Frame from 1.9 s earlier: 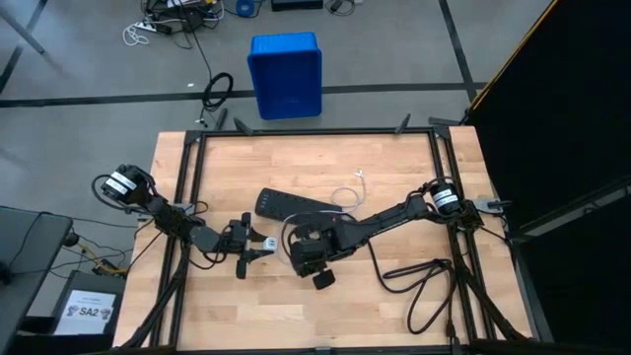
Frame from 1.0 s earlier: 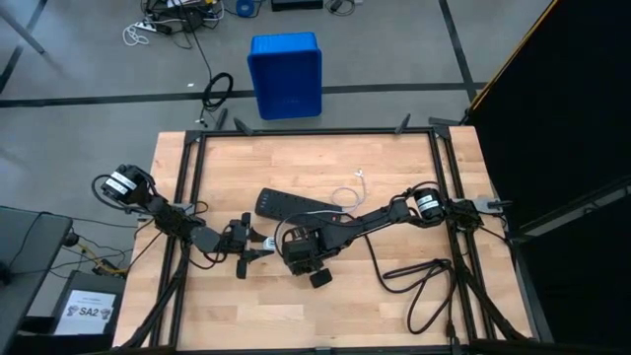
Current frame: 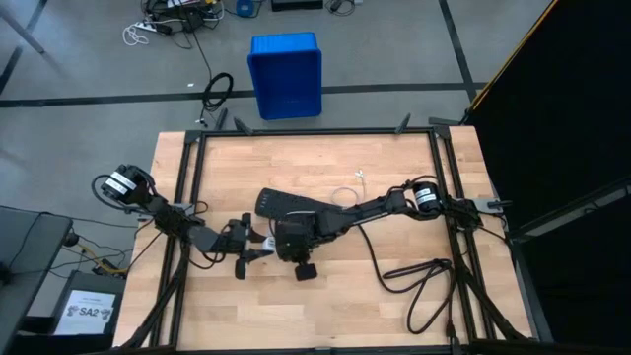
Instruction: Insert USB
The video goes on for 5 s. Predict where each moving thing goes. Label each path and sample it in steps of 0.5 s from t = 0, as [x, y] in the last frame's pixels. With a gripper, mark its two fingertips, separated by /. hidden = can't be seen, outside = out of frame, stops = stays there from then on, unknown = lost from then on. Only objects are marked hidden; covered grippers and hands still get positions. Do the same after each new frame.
white USB charger: [269, 244] [266, 248] [273, 237] [279, 227] [288, 232] [297, 237] [292, 234] stops
white USB cable: [336, 207] [329, 201] [328, 200] [326, 198] [325, 200] stops
robot's left gripper: [275, 243]/[274, 251] [271, 246]/[270, 255] [272, 235]/[272, 243] [283, 223]/[284, 232] [290, 225]/[291, 234] [302, 232]/[303, 241] [297, 229]/[297, 238] stops
robot's right gripper: [289, 261]/[289, 261] [283, 249]/[283, 249] [288, 197]/[288, 197] [286, 213]/[286, 213] [286, 219]/[286, 219] [285, 226]/[285, 226] stops

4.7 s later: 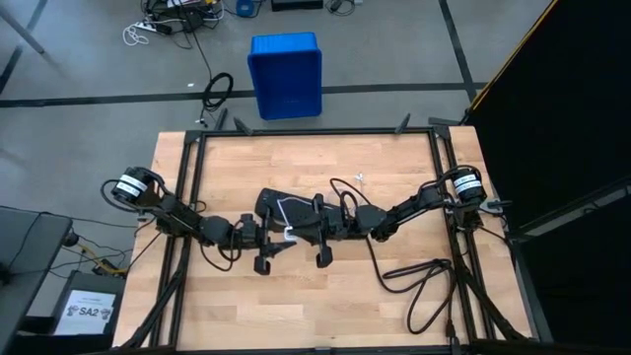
robot's right gripper: [288, 227]/[288, 227] [287, 228]/[287, 228] [288, 234]/[288, 234] [286, 237]/[286, 237] [287, 241]/[286, 235] [287, 238]/[285, 227] [287, 235]/[285, 224] [288, 231]/[286, 221] [286, 233]/[286, 231] stops

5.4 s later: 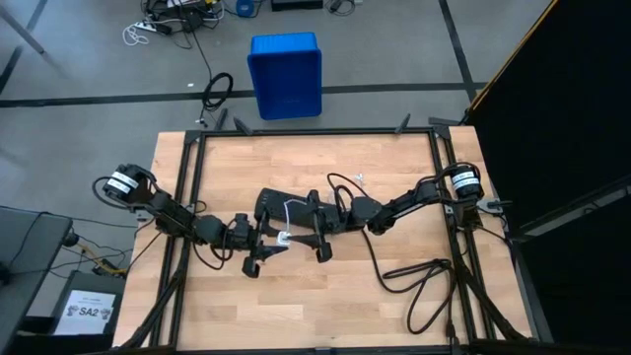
robot's right gripper: [288, 236]/[285, 220] [289, 247]/[285, 230] [282, 244]/[280, 227] [278, 243]/[275, 227] [278, 245]/[276, 230] [278, 244]/[276, 232] [278, 244]/[276, 231] [278, 243]/[277, 234] [279, 242]/[277, 232] [278, 240]/[278, 232] [278, 230]/[278, 223]

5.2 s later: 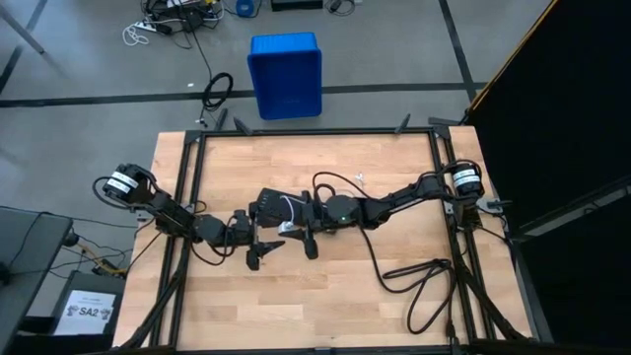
white USB charger: [286, 228] [294, 211] [305, 205] [316, 206] [325, 209] [328, 211] [325, 213] [323, 216] stops
white USB cable: [326, 201] [335, 193] [350, 189] [361, 190] [369, 191] [371, 192] [370, 194] stops
robot's left gripper: [285, 226]/[285, 243] [282, 225]/[282, 244] [282, 224]/[283, 243] [280, 219]/[284, 236] [280, 214]/[285, 231] stops
robot's right gripper: [279, 228]/[279, 221] [286, 213]/[287, 206] [298, 209]/[299, 203] [307, 214]/[309, 208] [319, 215]/[322, 209] [320, 217]/[322, 211] [311, 220]/[314, 213] [315, 219]/[318, 213] [317, 221]/[319, 215] [321, 223]/[323, 216] [314, 227]/[316, 221]

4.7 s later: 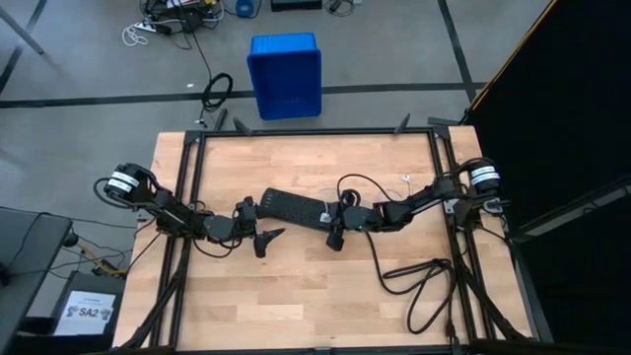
robot's left gripper: [281, 212]/[286, 228] [281, 212]/[286, 228] [281, 212]/[286, 228] [284, 217]/[287, 234] [271, 196]/[272, 201] [257, 176]/[257, 176] [255, 184]/[255, 184] [255, 183]/[255, 183] [257, 193]/[257, 193] [266, 196]/[266, 196] [281, 201]/[281, 205]
robot's right gripper: [322, 224]/[324, 218] [312, 227]/[314, 220] [311, 235]/[314, 219] [329, 226]/[333, 212] [351, 215]/[352, 212] [382, 195]/[382, 195] [387, 195]/[387, 195] [386, 196]/[386, 196] [380, 196]/[380, 196] [369, 202]/[369, 202] [350, 211]/[351, 203]

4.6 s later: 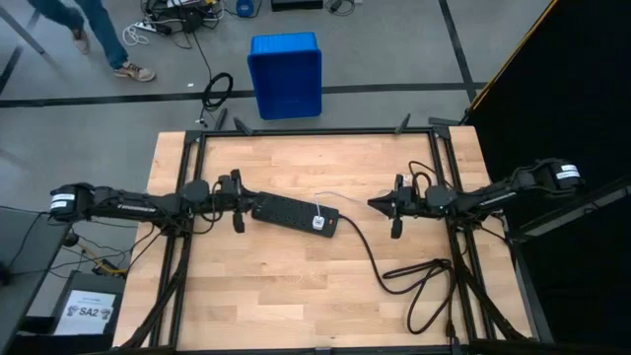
robot's left gripper: [268, 197]/[268, 197] [284, 201]/[285, 206] [299, 203]/[299, 215] stops
robot's right gripper: [367, 203]/[367, 203] [344, 214]/[345, 204] [322, 229]/[323, 215] [320, 231]/[321, 215] [319, 225]/[321, 214] [319, 221]/[320, 215] [318, 219]/[318, 213] [318, 220]/[319, 214] [318, 219]/[319, 212] [318, 216]/[319, 210] [313, 215]/[317, 203]

